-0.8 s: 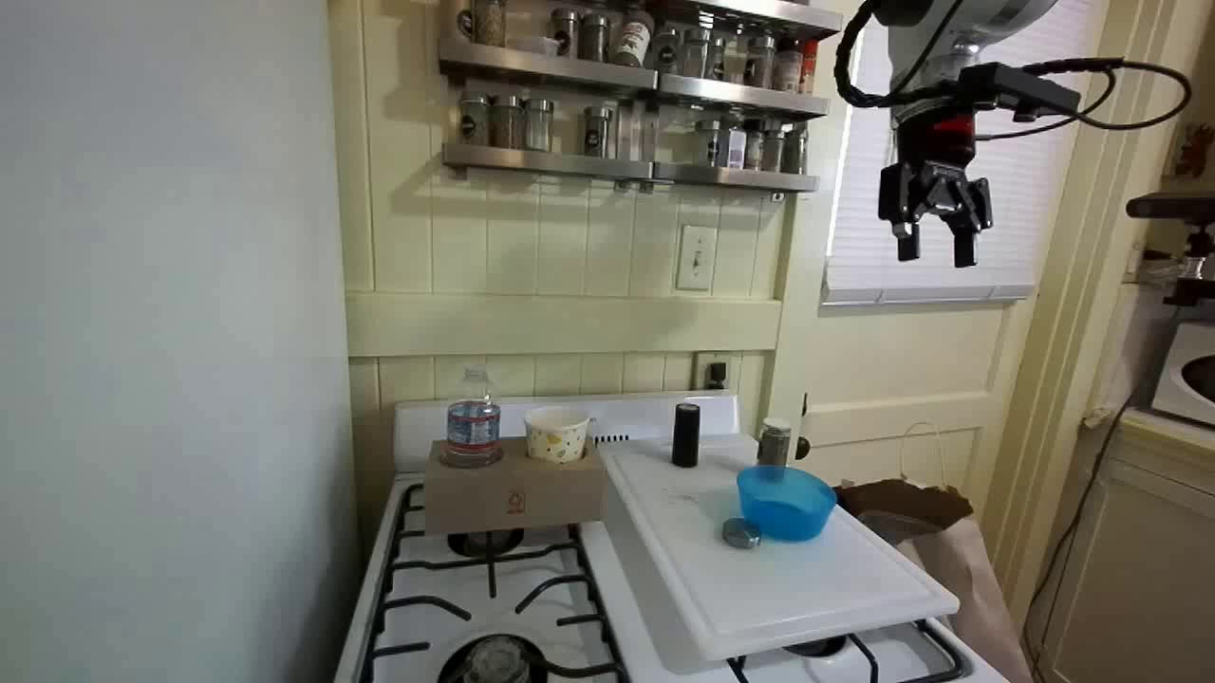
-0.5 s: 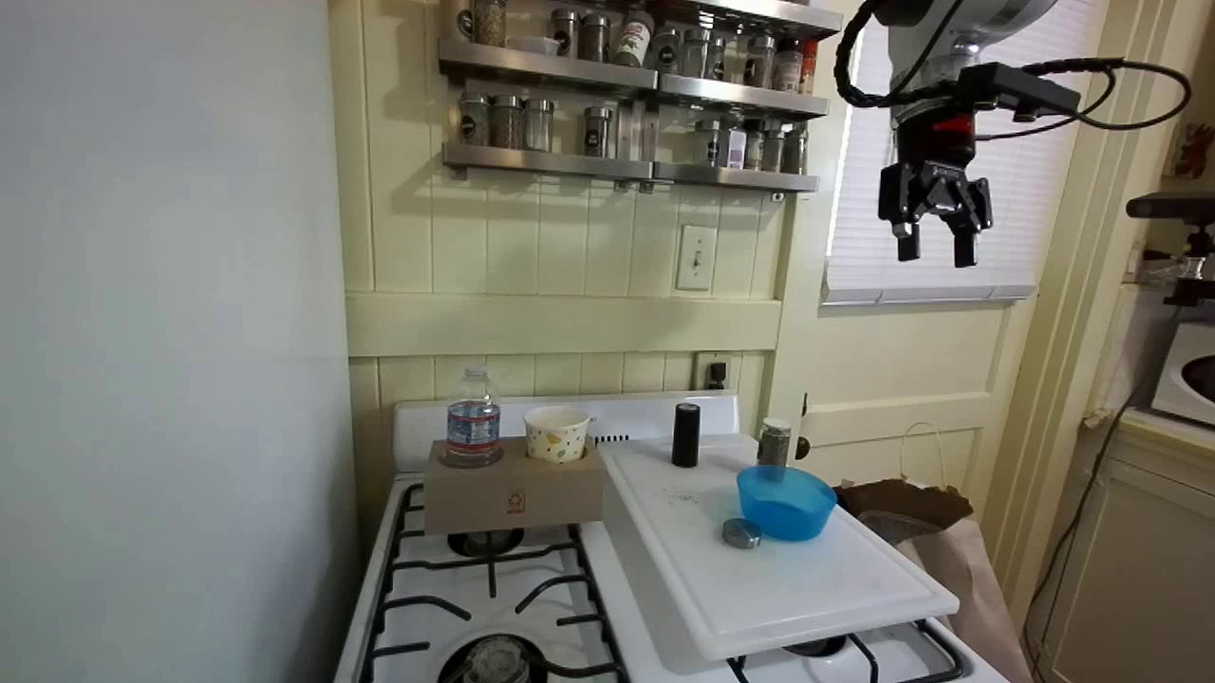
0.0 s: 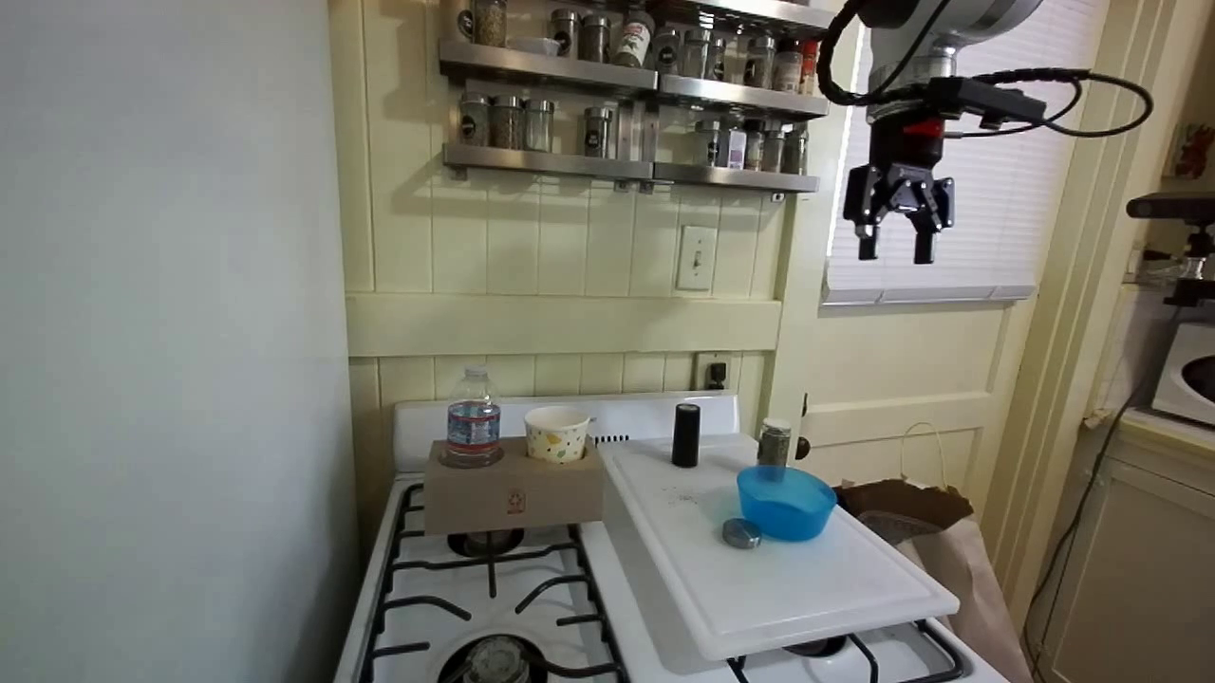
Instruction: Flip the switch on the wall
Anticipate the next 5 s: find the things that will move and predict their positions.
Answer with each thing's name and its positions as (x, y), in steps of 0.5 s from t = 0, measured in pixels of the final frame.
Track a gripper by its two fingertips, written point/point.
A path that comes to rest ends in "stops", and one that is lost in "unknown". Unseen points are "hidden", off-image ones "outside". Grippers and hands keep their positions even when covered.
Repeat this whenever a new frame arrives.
gripper: (926, 264)/(875, 262) (844, 253)/(795, 255) (827, 253)/(779, 254) (827, 252)/(779, 253) (817, 254)/(768, 254) (792, 247)/(742, 245) (766, 252)/(720, 251) (747, 258)/(702, 257) (736, 256)/(692, 255) (736, 257)/(692, 256) (719, 264)/(693, 264)

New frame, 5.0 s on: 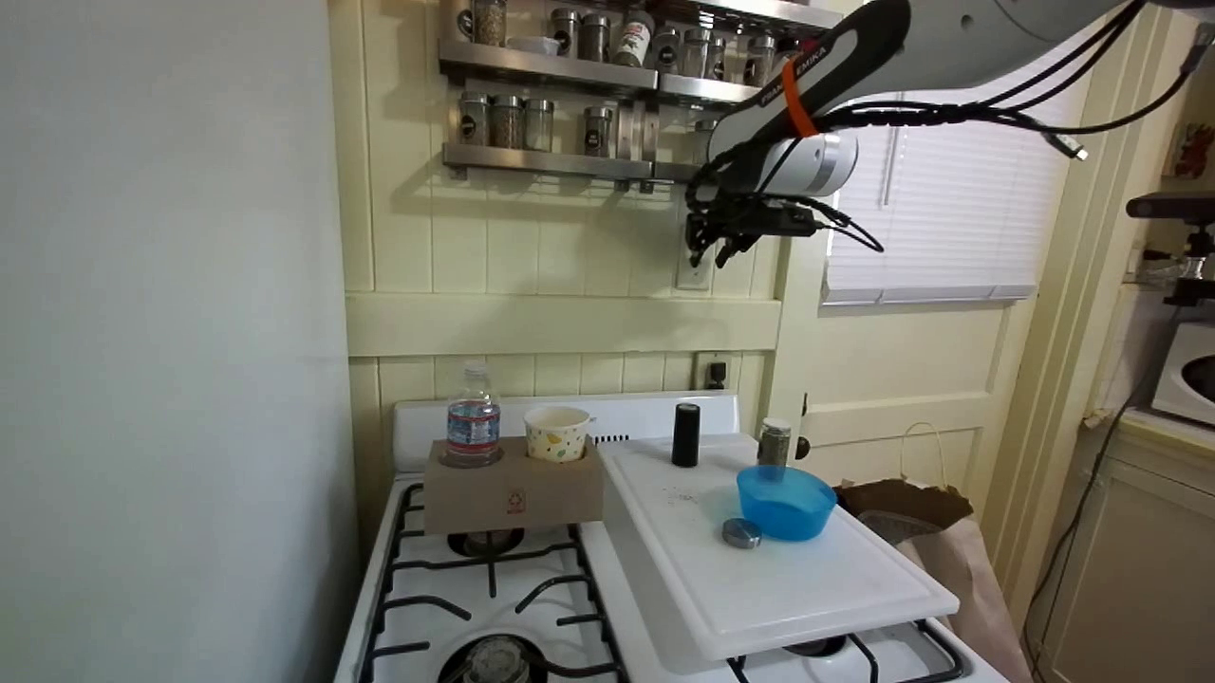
gripper: (719, 264)/(693, 264) (711, 264)/(688, 264) (705, 266)/(688, 266) (701, 266)/(697, 266) (701, 265)/(697, 265) (702, 257)/(698, 257) (713, 230)/(689, 229) (738, 227)/(694, 227) (752, 261)/(706, 263) (794, 283)/(743, 285) (837, 266)/(783, 263)

